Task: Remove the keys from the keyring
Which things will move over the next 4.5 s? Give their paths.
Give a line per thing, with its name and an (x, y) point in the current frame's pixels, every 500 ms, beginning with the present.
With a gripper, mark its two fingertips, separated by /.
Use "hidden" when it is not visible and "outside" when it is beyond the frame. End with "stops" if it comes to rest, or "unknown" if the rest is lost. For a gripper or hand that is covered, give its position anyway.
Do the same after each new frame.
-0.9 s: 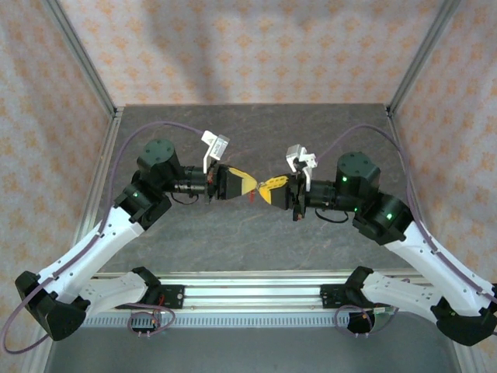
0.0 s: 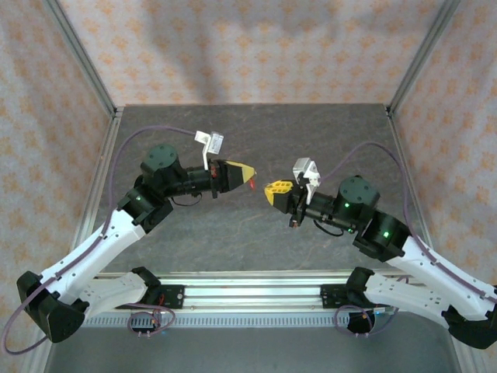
keyring with red tag: (252, 182) (237, 193) (228, 198) (221, 200) stops
small silver key: (268, 186) (277, 196) hidden hidden hidden hidden hidden hidden hidden (286, 196)
robot's left gripper: (253, 170)/(253, 170) (235, 184)/(235, 184) (224, 189)/(225, 189) (209, 183)/(218, 182) (195, 187)/(205, 187) (196, 192)/(206, 191) (196, 193)/(206, 192) (196, 193)/(206, 192) (172, 183)/(198, 180) (136, 187)/(166, 182)
robot's right gripper: (267, 189)/(267, 189) (278, 198)/(278, 198) (280, 205)/(280, 205) (282, 199)/(283, 199) (283, 190)/(283, 190) (284, 193)/(284, 193) (287, 191)/(287, 191) (286, 192)/(290, 193) (301, 173)/(328, 180) (345, 173)/(373, 183)

